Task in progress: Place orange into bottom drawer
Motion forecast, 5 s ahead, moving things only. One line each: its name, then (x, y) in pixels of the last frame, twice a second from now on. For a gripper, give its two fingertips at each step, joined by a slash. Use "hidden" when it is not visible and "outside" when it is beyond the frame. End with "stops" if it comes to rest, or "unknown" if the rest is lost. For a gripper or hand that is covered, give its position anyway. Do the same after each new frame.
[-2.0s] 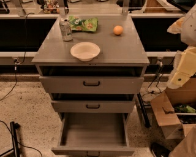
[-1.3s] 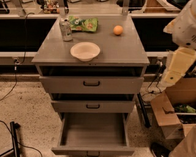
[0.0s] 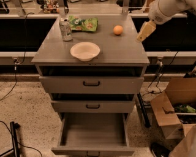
robot gripper: (138, 41)/(145, 13) (129, 36)/(139, 13) (125, 36)/(134, 14) (122, 36)/(131, 16) (115, 32)/(126, 14) (113, 28)/(125, 12) (110, 28)/(121, 14) (110, 30)/(120, 18) (109, 32)/(119, 20) (109, 33)/(118, 21) (111, 33)/(117, 25)

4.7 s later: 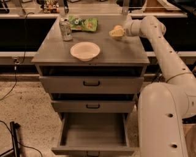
orange: (118, 30) (118, 30) (114, 28) (110, 24) (105, 20) (104, 22) (96, 27) (83, 39) (80, 54) (82, 67) (81, 71)
robot gripper: (110, 34)/(118, 22) (111, 33)/(117, 26) (109, 31)/(114, 25) (105, 28)/(110, 21) (100, 25)/(106, 16) (99, 26)/(104, 18) (91, 32)/(96, 23) (79, 44)/(83, 35) (77, 60)/(80, 48) (79, 74)/(81, 61) (77, 78)/(80, 65)

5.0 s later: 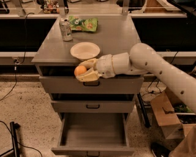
orange: (81, 71) (70, 88) (65, 97) (66, 104) (77, 116) (81, 121) (81, 127) (81, 131) (83, 132) (85, 131) (87, 131)
robot gripper: (77, 78)/(80, 65) (66, 94)/(69, 81) (61, 103)/(63, 90) (63, 110)/(65, 97) (73, 121)/(76, 110) (77, 127)/(80, 116) (78, 132)/(80, 121) (79, 136)/(80, 126) (81, 137)/(82, 127) (83, 136)/(84, 126) (84, 135)/(86, 126)

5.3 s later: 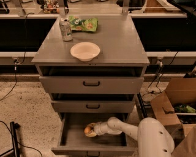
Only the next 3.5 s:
orange: (88, 131) (88, 131) (89, 132) (89, 132) (90, 133) (92, 133) (94, 133) (95, 133)
robot gripper: (85, 135)/(87, 126) (85, 135)/(87, 127) (86, 136)/(88, 127) (86, 139)/(89, 125) (86, 142)/(90, 123) (86, 145)/(91, 122) (87, 145)/(90, 122) (89, 146)/(93, 121)

